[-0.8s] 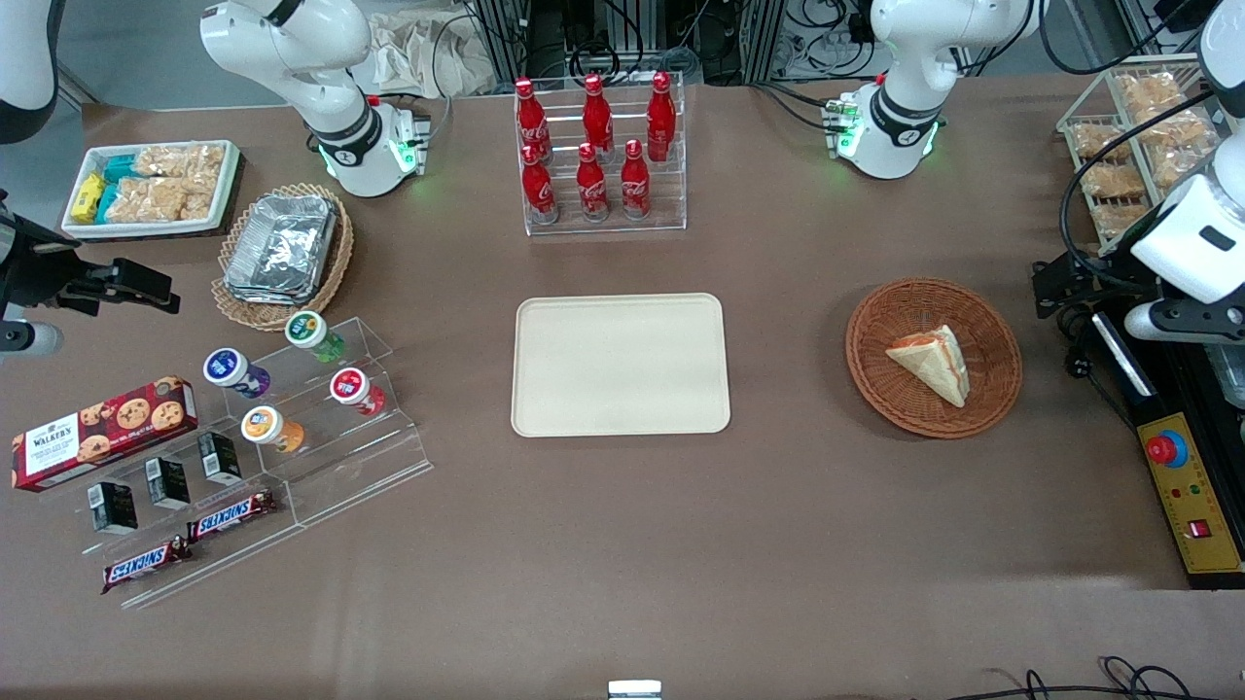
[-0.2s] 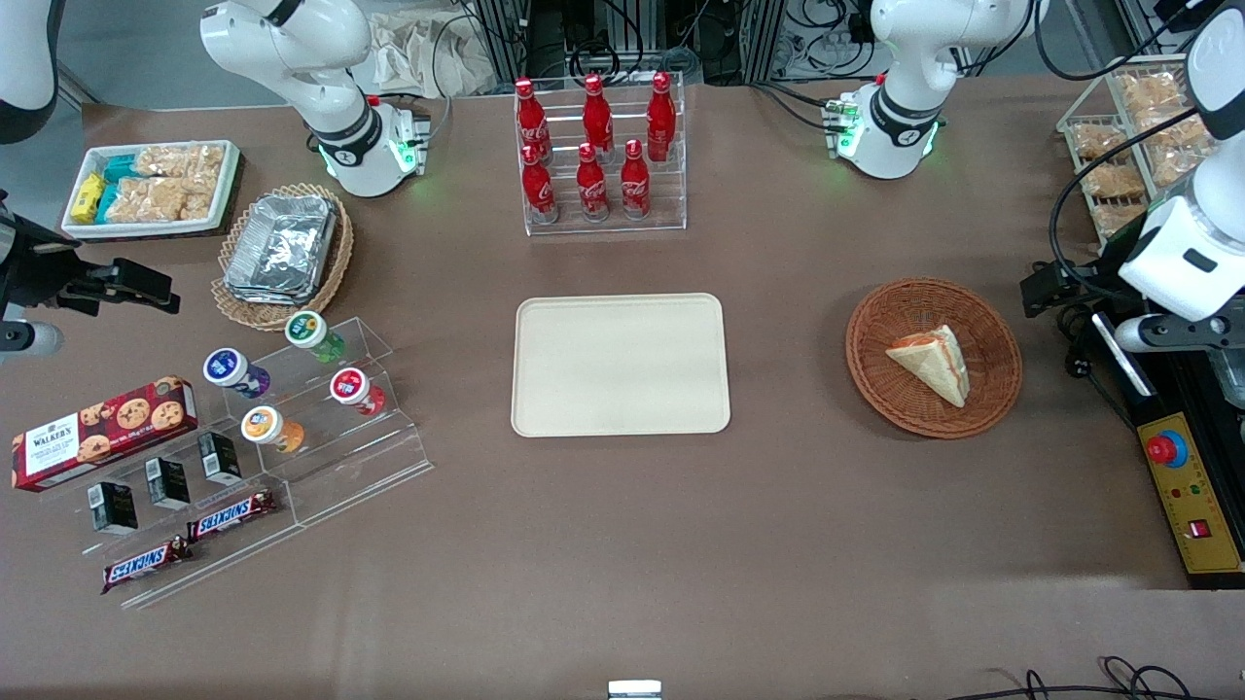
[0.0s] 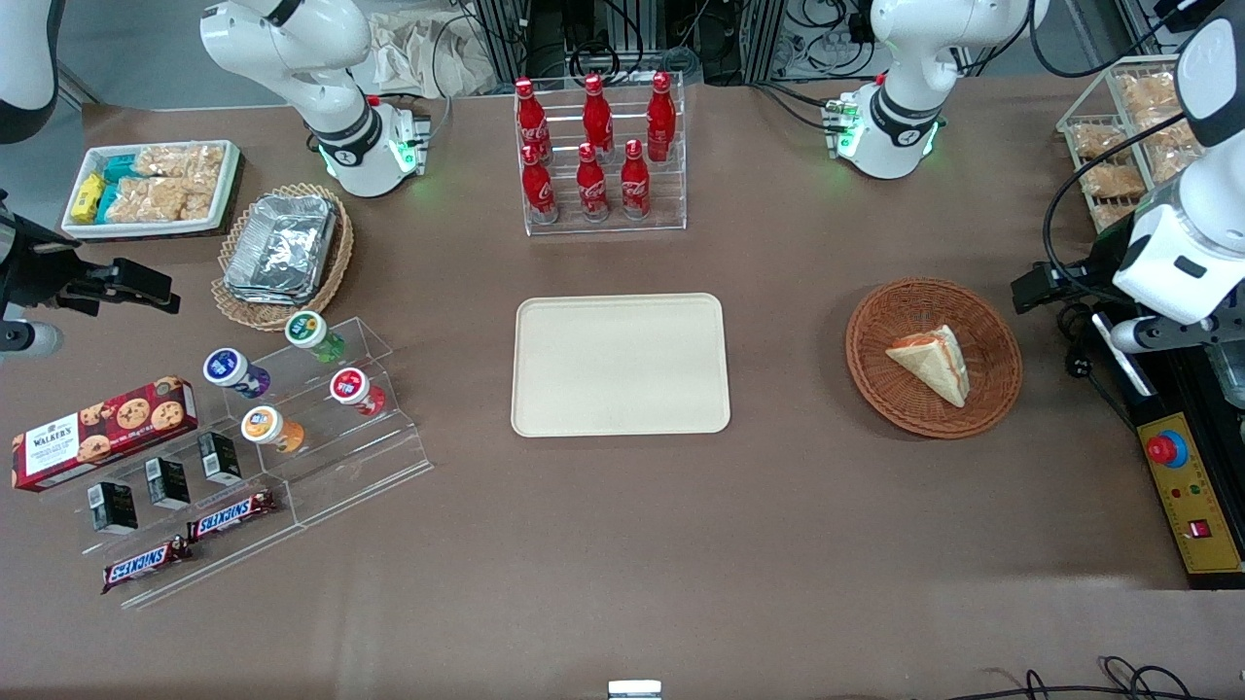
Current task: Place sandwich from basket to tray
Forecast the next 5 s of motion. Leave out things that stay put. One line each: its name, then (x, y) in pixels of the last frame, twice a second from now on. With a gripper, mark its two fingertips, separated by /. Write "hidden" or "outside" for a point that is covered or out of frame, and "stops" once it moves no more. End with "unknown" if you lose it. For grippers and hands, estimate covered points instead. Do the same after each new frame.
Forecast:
triangular sandwich: (934, 362) (934, 362) (934, 362) (934, 362) (934, 362) (934, 362) (933, 362) (941, 358) (976, 337) (899, 326) (765, 340)
gripper: (1018, 308)/(1093, 298) (996, 310)/(1047, 279) (974, 328)/(1008, 289) (951, 349)/(979, 310) (939, 357)/(966, 320) (928, 367)/(953, 332) (927, 366)/(938, 351) (927, 359)/(936, 350) (976, 330)/(991, 323) (909, 298)/(928, 294) (740, 308)/(757, 305)

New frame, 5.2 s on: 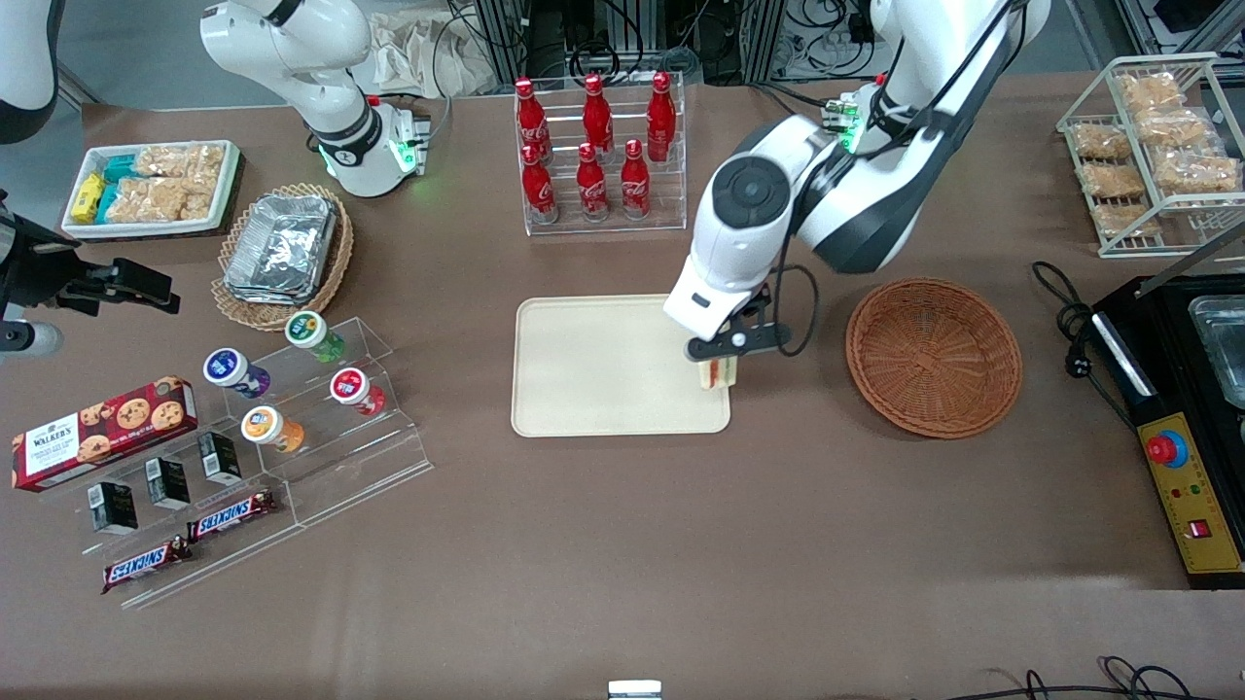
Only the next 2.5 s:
triangular sandwich: (716, 358) (696, 376) stops
gripper: (704, 326)/(720, 324) (684, 358)/(698, 356) (685, 364)/(699, 363) (668, 367)/(715, 363) (684, 375)/(742, 362) (788, 337)/(856, 317)

